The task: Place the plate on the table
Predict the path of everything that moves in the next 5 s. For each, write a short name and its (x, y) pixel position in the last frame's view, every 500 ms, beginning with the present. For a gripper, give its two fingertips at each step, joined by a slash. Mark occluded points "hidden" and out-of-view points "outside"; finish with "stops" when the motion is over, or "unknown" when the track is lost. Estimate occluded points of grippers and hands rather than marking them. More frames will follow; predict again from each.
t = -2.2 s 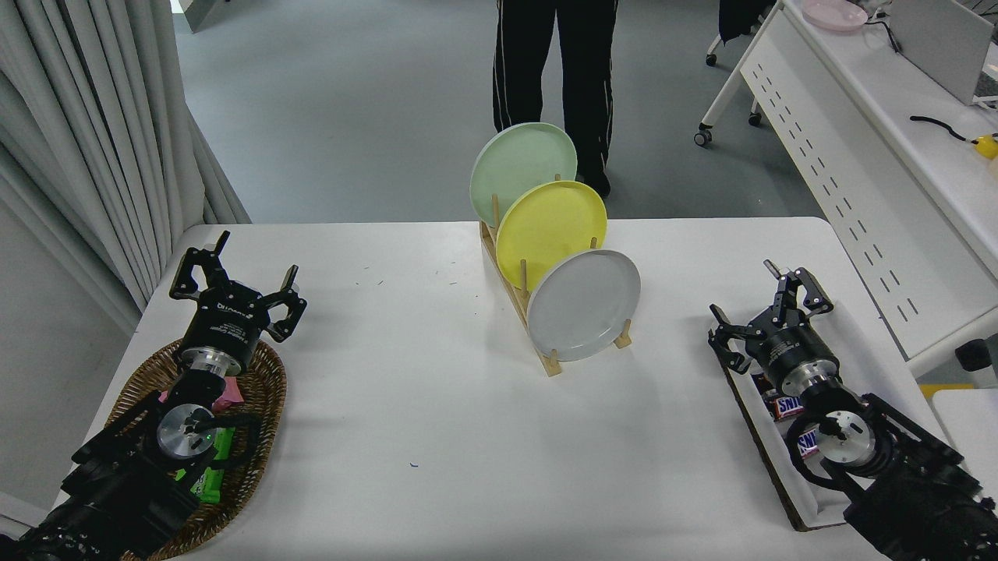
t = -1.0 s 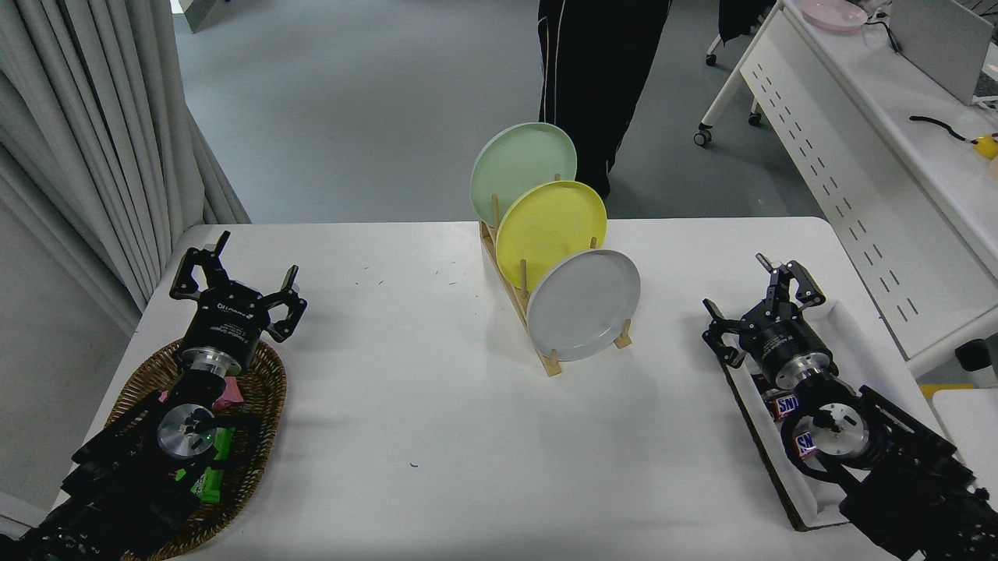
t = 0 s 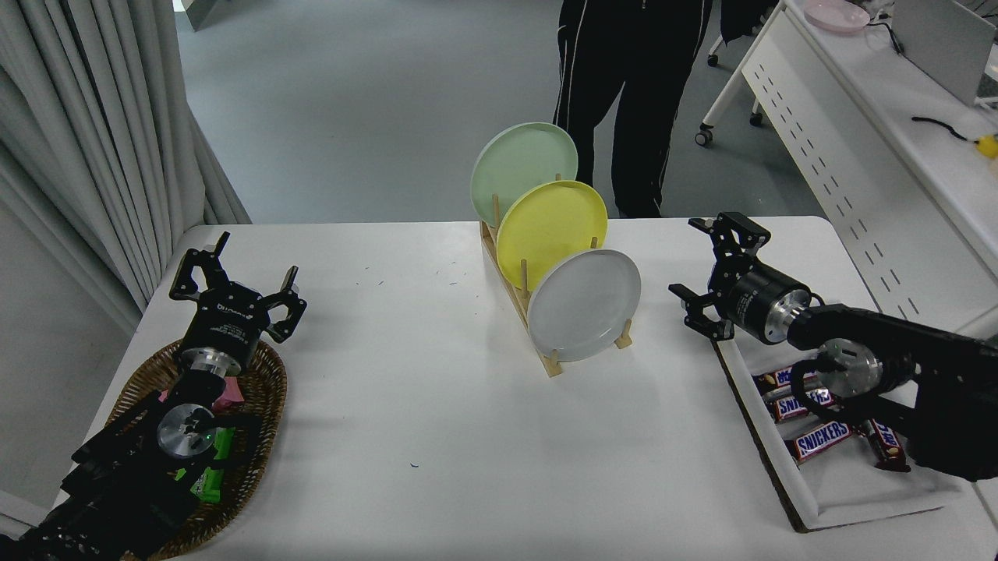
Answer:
right gripper: (671, 287)/(689, 221) (662, 277)/(672, 209) (634, 277)/(635, 207) (602, 279)/(597, 210) (590, 273)/(582, 213) (587, 270)/(582, 221) (586, 266)/(583, 226) (585, 259)/(583, 227) (584, 257)/(583, 232) (583, 256)/(583, 241) (583, 256)/(583, 246)

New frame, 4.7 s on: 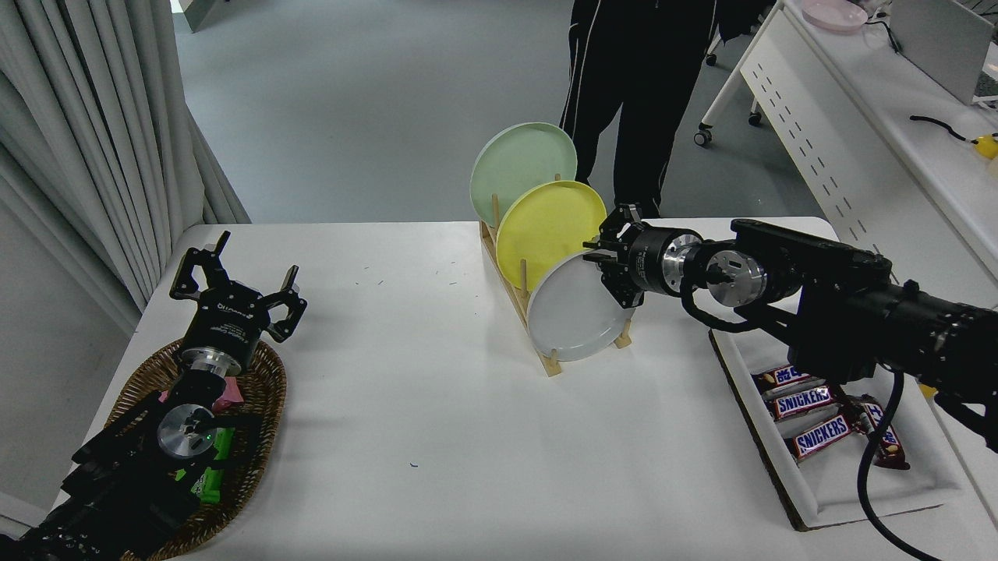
gray plate: (583, 305) (583, 307) (582, 304) (566, 274) (538, 246) (528, 328) (522, 410) (526, 454) (526, 485) (525, 481) (524, 475)
right gripper: (583, 257)/(583, 245) (583, 256)/(583, 248) (584, 252)/(584, 244) (575, 217)/(576, 210) (561, 184)/(564, 177) (561, 269)/(565, 260) (566, 360)/(566, 352) (574, 415)/(571, 408) (575, 453)/(571, 446) (575, 451)/(571, 442) (575, 447)/(571, 437)

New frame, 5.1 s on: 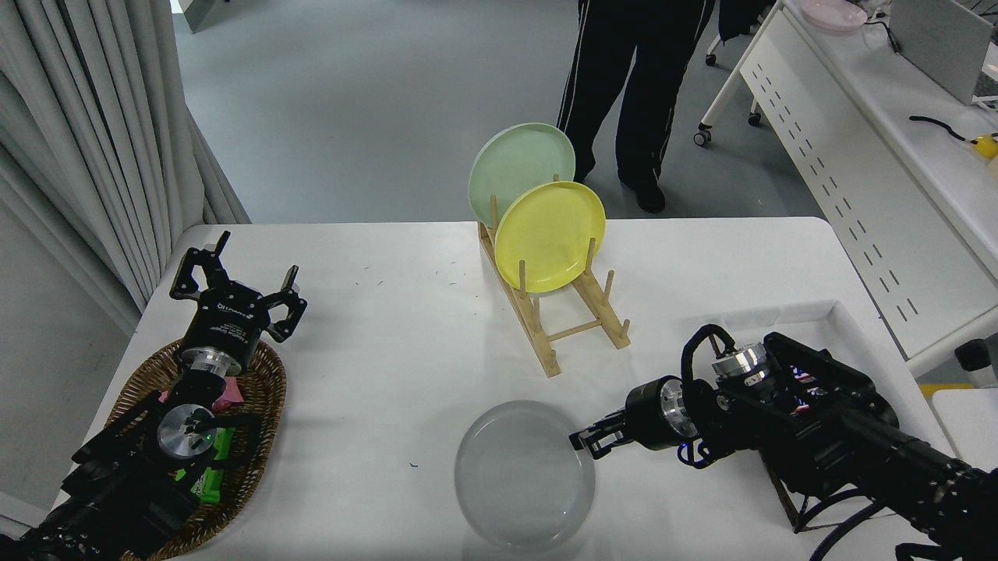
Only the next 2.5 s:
right gripper: (575, 446)/(571, 436) (575, 449)/(569, 439) (566, 446)/(548, 433) (522, 347)/(562, 297) (582, 249)/(636, 193) (655, 226)/(716, 171)

